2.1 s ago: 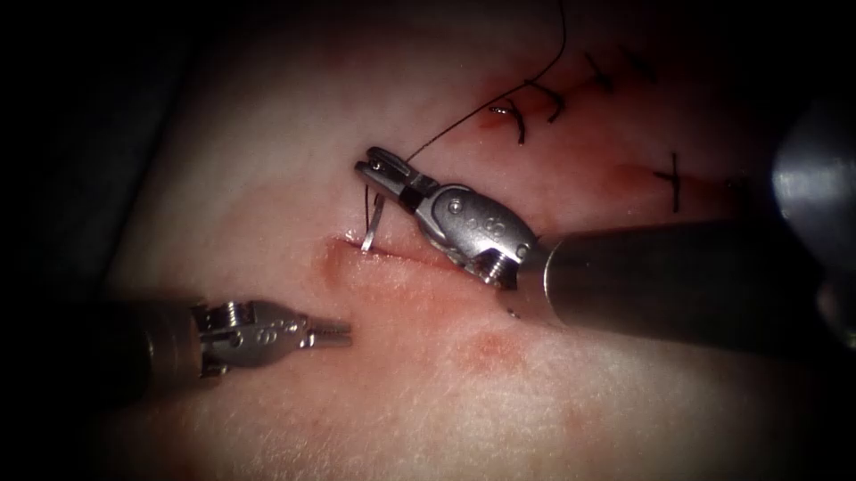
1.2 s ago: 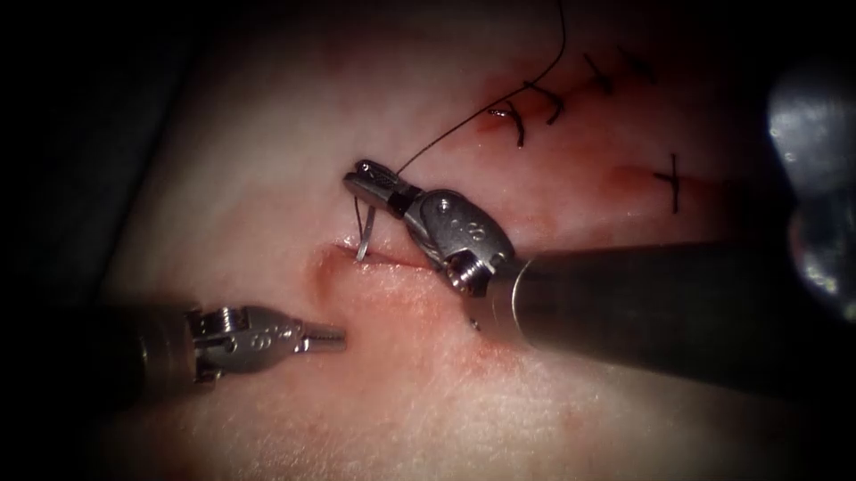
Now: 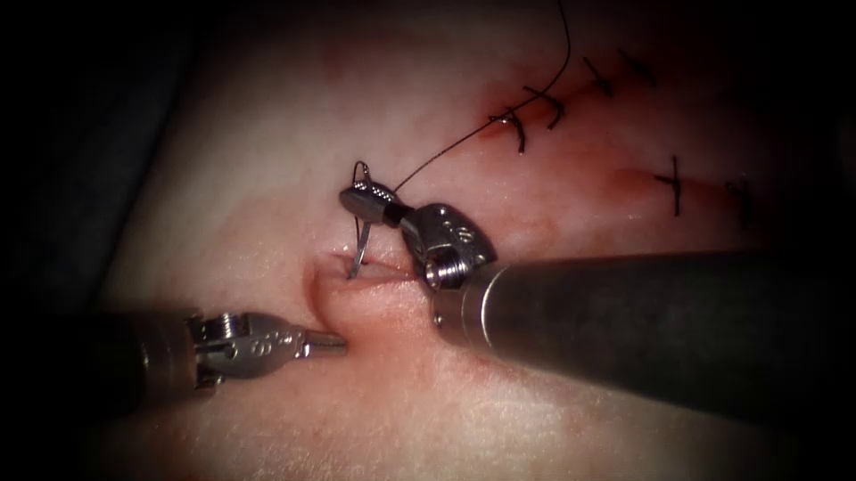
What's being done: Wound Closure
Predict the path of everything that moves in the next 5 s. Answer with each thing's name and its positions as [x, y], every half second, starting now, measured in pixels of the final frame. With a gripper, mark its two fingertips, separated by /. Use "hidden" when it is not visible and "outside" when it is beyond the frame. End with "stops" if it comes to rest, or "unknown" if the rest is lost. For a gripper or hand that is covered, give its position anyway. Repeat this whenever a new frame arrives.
curved suture needle: [364, 231] [361, 242] [357, 254] [349, 276] [342, 298] [351, 295] [386, 253] [394, 243] [396, 242] [382, 257] [364, 277]
black suture thread: [452, 144] [448, 154] [444, 160] [446, 157] [447, 153] [446, 147] [442, 136] [441, 131] [441, 130] [443, 140] [444, 154]
left gripper: [344, 338]/[346, 351] [341, 346]/[345, 357] [336, 353]/[341, 363] [332, 346]/[335, 358] [328, 339]/[329, 352] [326, 319]/[323, 341] [325, 279]/[318, 322] [355, 265]/[344, 316] [384, 270]/[367, 317] [393, 281]/[382, 315] [397, 291]/[395, 313]
right gripper: [354, 184]/[340, 198] [352, 200]/[337, 211] [349, 212]/[333, 223] [337, 231]/[321, 246] [325, 250]/[308, 269] [347, 260]/[332, 286] [419, 255]/[409, 293] [458, 236]/[452, 278] [461, 235]/[455, 278] [453, 234]/[448, 263] [441, 231]/[439, 243]

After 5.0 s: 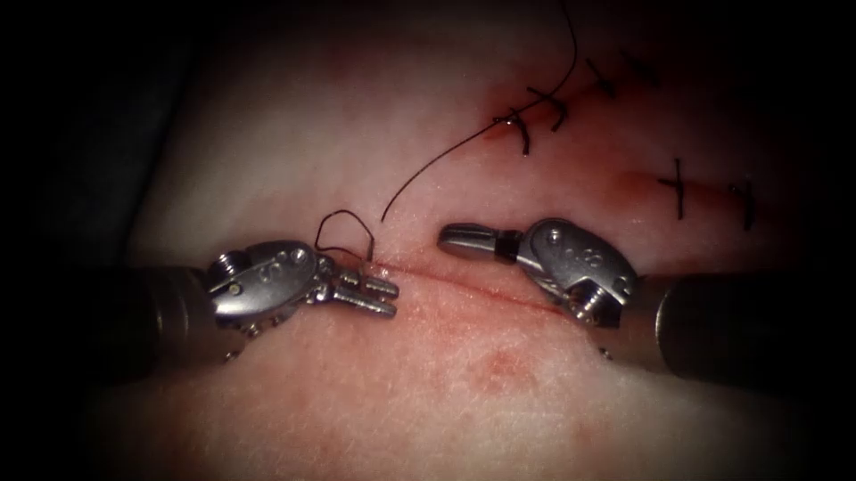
curved suture needle: [364, 277] [339, 329] [311, 371] [278, 373] [255, 366] [208, 367] [124, 308] [142, 294] [154, 293] [177, 311] [160, 289]
black suture thread: [444, 154] [449, 143] [450, 134] [436, 139] [408, 171] [373, 257] [354, 253] [355, 248] [356, 255] [358, 293] [348, 285]
left gripper: [397, 291]/[395, 313] [342, 353]/[331, 377] [290, 407]/[273, 434] [254, 424]/[242, 453] [237, 420]/[226, 449] [196, 416]/[188, 443] [109, 352]/[105, 379] [133, 336]/[129, 363] [145, 337]/[141, 364] [174, 355]/[169, 381] [159, 331]/[157, 357]
right gripper: [441, 231]/[439, 243] [412, 256]/[404, 299] [380, 272]/[369, 339] [350, 264]/[341, 319] [344, 299]/[340, 319] [323, 356]/[313, 420] [344, 318]/[337, 390] [352, 269]/[344, 327] [351, 307]/[347, 319] [327, 423]/[324, 436] [334, 389]/[332, 403]

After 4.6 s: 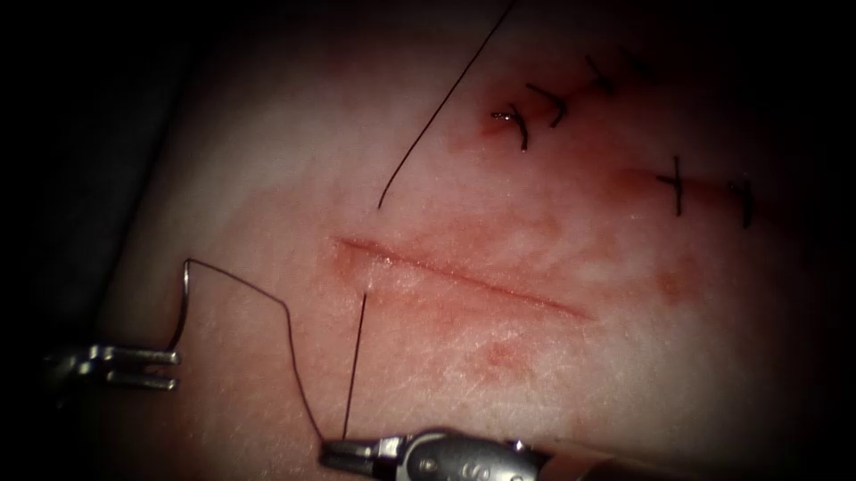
curved suture needle: [182, 314] [155, 282] [128, 251] [112, 232] [103, 221] [94, 211] [97, 206] [111, 206] [131, 211] [144, 215] [145, 214]
black suture thread: [358, 301] [346, 281] [333, 262] [320, 263] [308, 279] [296, 294] [292, 298] [293, 283] [304, 297] [312, 321] [308, 321]
left gripper: [179, 358]/[175, 385] [154, 325]/[152, 350] [128, 291]/[128, 316] [112, 270]/[114, 294] [103, 258]/[105, 281] [94, 245]/[96, 268] [101, 237]/[103, 260] [117, 238]/[120, 260] [139, 242]/[142, 265] [155, 244]/[158, 267] [157, 243]/[159, 266]
right gripper: [322, 446]/[320, 460] [337, 375]/[335, 389] [351, 304]/[350, 318] [355, 296]/[355, 323] [351, 330]/[354, 378] [347, 364]/[353, 432] [348, 311]/[352, 383] [356, 287]/[356, 323] outside outside [345, 357]/[362, 430]

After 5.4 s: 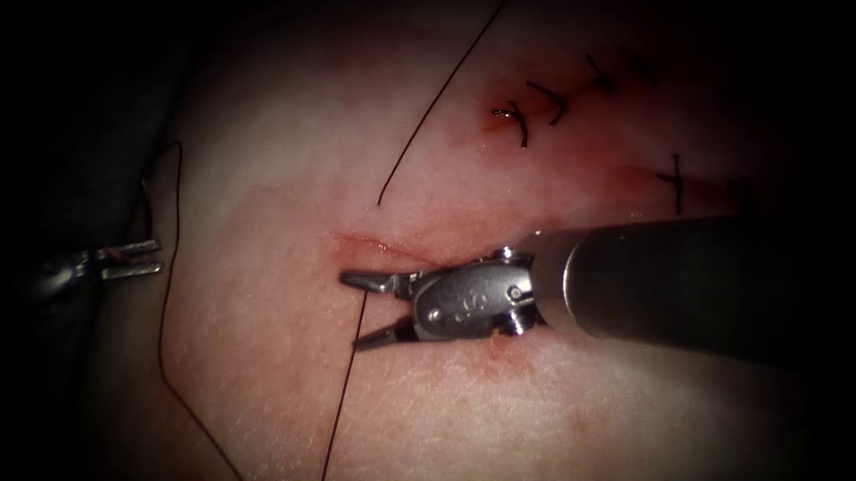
left gripper: [158, 244]/[160, 267] [160, 246]/[163, 269] [163, 247]/[166, 270] [164, 248]/[167, 271] [165, 250]/[168, 273] [165, 251]/[167, 273] [165, 251]/[167, 274] [165, 251]/[169, 274] stops
right gripper: [341, 277]/[354, 346] [350, 290]/[350, 305] [344, 439]/[345, 453] [341, 474]/[361, 476] [340, 350]/[362, 423] [350, 269]/[367, 337] [351, 269]/[364, 325] [356, 327]/[357, 342] [352, 448]/[354, 464] outside [330, 370]/[353, 442]

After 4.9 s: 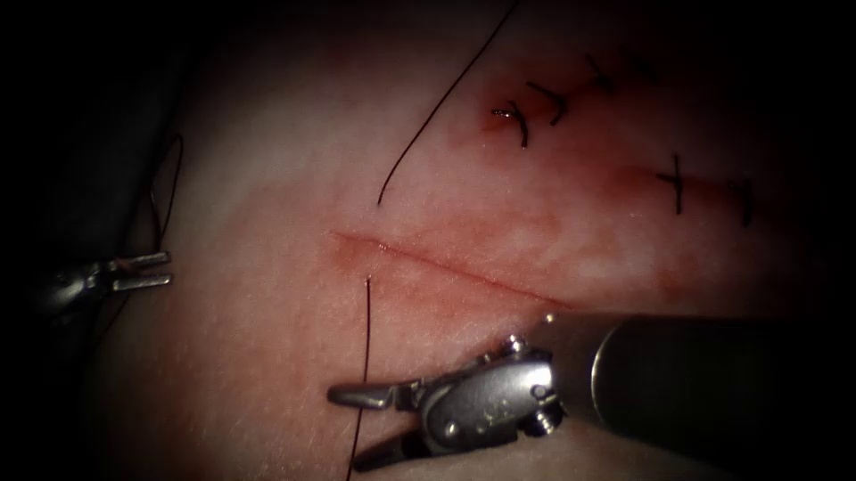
black suture thread: [316, 334] [318, 334] [321, 334] [318, 334] [313, 334] [317, 335] [321, 337] [327, 337] [332, 337] [339, 337] [342, 337]
right gripper: [329, 393]/[353, 465] [339, 296]/[360, 365] [361, 274]/[381, 340] [363, 279]/[378, 335] [348, 310]/[351, 322] [351, 395]/[354, 401] [354, 479]/[357, 479] [356, 418]/[365, 450] [358, 354]/[373, 419] [367, 290]/[385, 362] [373, 265]/[393, 333]

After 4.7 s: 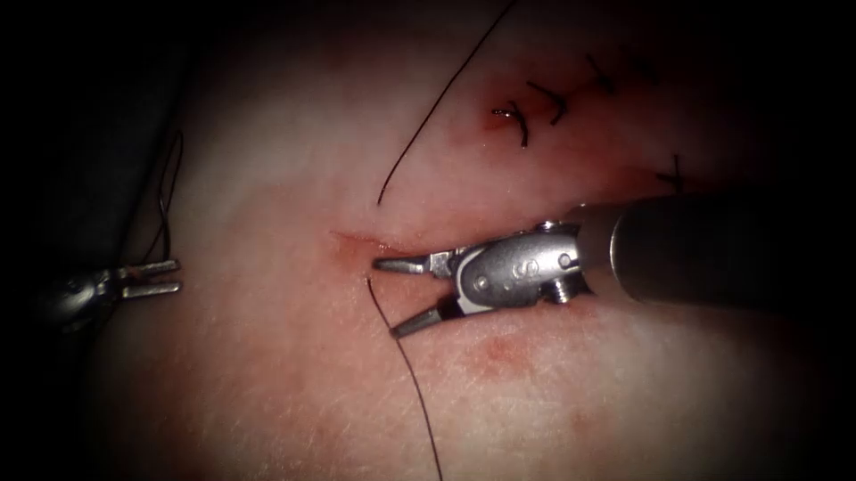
black suture thread: [342, 337] [342, 337] [336, 337] [329, 337] [324, 340] [318, 339] [330, 327] [364, 315] [383, 324] stops
right gripper: [372, 265]/[392, 333] [374, 266]/[394, 334] [364, 280]/[374, 321] [356, 305]/[357, 320] [356, 411]/[358, 417] [358, 479]/[366, 479] [368, 412]/[385, 441] [408, 335]/[426, 408] [564, 387]/[574, 458] [598, 333]/[598, 408] [489, 257]/[488, 335]

